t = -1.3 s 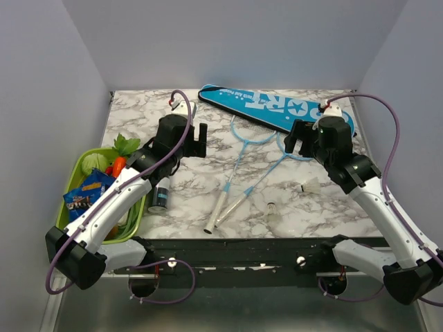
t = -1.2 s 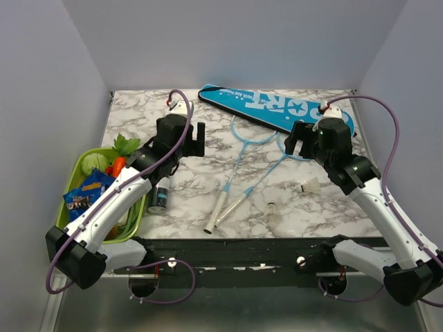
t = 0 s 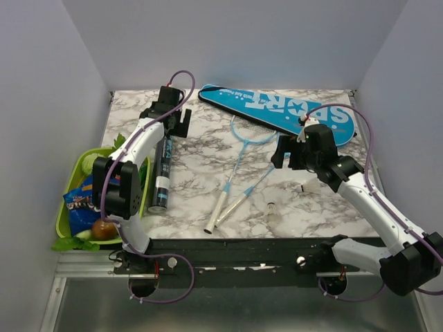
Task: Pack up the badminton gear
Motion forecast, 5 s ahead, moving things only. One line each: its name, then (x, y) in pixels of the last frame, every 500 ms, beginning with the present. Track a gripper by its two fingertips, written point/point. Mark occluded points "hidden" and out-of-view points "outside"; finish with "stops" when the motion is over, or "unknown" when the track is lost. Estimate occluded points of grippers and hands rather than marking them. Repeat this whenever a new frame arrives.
black shuttlecock tube: (163, 169) (163, 169) (163, 169) (165, 168) (176, 172) (185, 191) (192, 207) (196, 211) (200, 215) stops
clear plastic tube lid: hidden hidden hidden hidden (214, 128) (222, 145) (237, 171) (242, 178) (247, 184) stops
robot's left gripper: (158, 128)/(180, 133) (156, 137)/(176, 141) (158, 140)/(176, 142) (159, 142)/(174, 143) (182, 135)/(198, 140) (196, 154)/(210, 166) (217, 181)/(226, 197) (227, 192)/(233, 210) stops
robot's right gripper: (272, 159)/(293, 158) (268, 165)/(288, 164) (265, 168)/(285, 168) (265, 169)/(284, 169) (268, 165)/(287, 165) (278, 167)/(298, 164) (271, 181)/(283, 173) (262, 181)/(265, 175) (253, 181)/(255, 177) (248, 184)/(249, 182) (244, 187)/(245, 185)

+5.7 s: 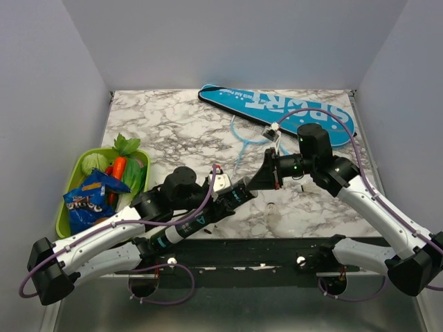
clear plastic tube lid: (250, 187) (251, 185) (265, 168) (314, 161) (330, 173) (330, 174) (330, 174) hidden hidden hidden hidden
white shuttlecock: (310, 186) (310, 186) (310, 186) (310, 186) (310, 186) (310, 186) (310, 186) (309, 186) (306, 186) (305, 181) (293, 179)
robot's right gripper: (246, 188)/(246, 188) (252, 186)/(252, 186) (265, 167)/(265, 167) (318, 163)/(318, 163) (332, 173)/(332, 173) (326, 163)/(336, 170) (310, 171)/(320, 178) (310, 178)/(320, 184) (308, 183)/(311, 185) (308, 178)/(308, 178) (290, 154)/(290, 154)

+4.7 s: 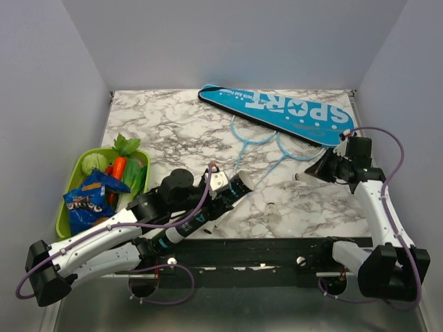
white shuttlecock: (304, 177) (287, 181) (270, 184) hidden hidden hidden hidden hidden hidden hidden hidden
robot's left gripper: (226, 189)/(234, 207) (231, 196)/(237, 215) (233, 199)/(237, 218) (233, 200)/(237, 219) (232, 200)/(236, 219) (232, 200)/(236, 219) (231, 200)/(235, 220) (231, 198)/(236, 218) (223, 187)/(232, 205) stops
robot's right gripper: (306, 171)/(306, 171) (284, 158)/(284, 158) (272, 177)/(272, 177) (260, 191)/(260, 191) (242, 198)/(242, 198) (236, 202)/(236, 202) (236, 201)/(239, 199) (261, 187)/(266, 185) (268, 213)/(277, 215) (260, 211)/(269, 217) (263, 209)/(271, 216)

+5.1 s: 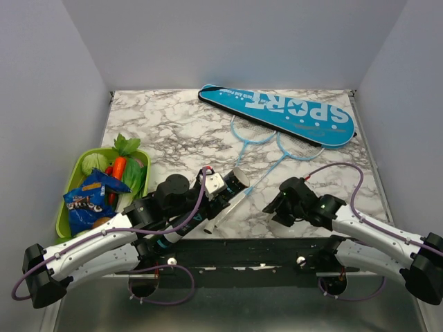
black shuttlecock tube: (198, 211) (199, 211) (199, 213) (200, 216) (202, 220) stops
white shuttlecock: hidden (274, 210) (273, 193) (270, 179) (268, 188) (262, 197) hidden hidden hidden hidden hidden
robot's left gripper: (221, 186)/(230, 203) (222, 186)/(231, 203) (222, 187)/(231, 204) (228, 195)/(235, 213) (232, 203)/(236, 222) stops
robot's right gripper: (265, 209)/(273, 217) (272, 205)/(278, 212) (280, 204)/(280, 204) (270, 175)/(270, 175) (272, 190)/(272, 190) (268, 202)/(268, 202) (257, 204)/(257, 204) (243, 208)/(243, 208) (237, 211)/(239, 209) (249, 203)/(254, 199) (261, 195)/(266, 193)

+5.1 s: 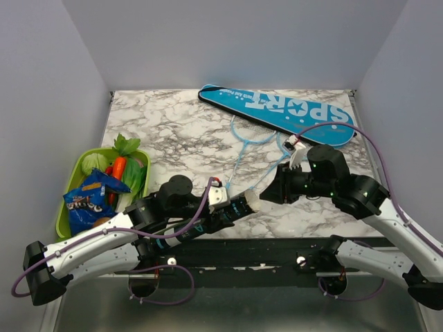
clear plastic tube lid: hidden hidden (330, 174) (330, 174) hidden hidden (330, 174) (330, 174) (330, 174) (327, 174) (318, 172)
robot's right gripper: (260, 196)/(263, 195) (250, 202)/(250, 202) (237, 207)/(237, 207) (247, 200)/(249, 199) (275, 177)/(287, 178) (311, 174)/(323, 182) (327, 174)/(336, 180) (328, 171)/(333, 174) (326, 174)/(329, 177) (326, 177)/(326, 177) (318, 166)/(318, 166)

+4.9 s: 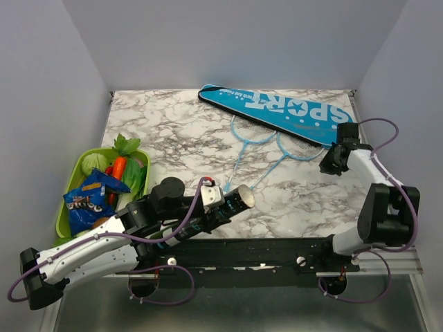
black shuttlecock tube: (199, 220) (203, 225) (204, 226) (205, 227) (205, 228) (204, 228) (204, 228) (203, 228) (201, 229) stops
clear plastic tube lid: (323, 172) (302, 171) (284, 183) (268, 199) (259, 208) (256, 210) (255, 210) (254, 211) (252, 212) stops
robot's left gripper: (227, 200)/(232, 220) (234, 208)/(236, 228) (236, 209)/(237, 229) (237, 212)/(238, 231) (237, 212)/(238, 231) (236, 212)/(238, 231) (236, 212)/(238, 231) (235, 213)/(236, 232) (233, 213)/(234, 233) stops
robot's right gripper: (323, 171)/(323, 171) (301, 166)/(301, 166) (280, 184)/(280, 184) (266, 203)/(266, 203) (260, 209)/(260, 209) (256, 213)/(256, 213) (255, 213)/(255, 213) (253, 214)/(253, 214) (250, 216)/(250, 216) (248, 217)/(248, 217) (245, 218)/(246, 216)

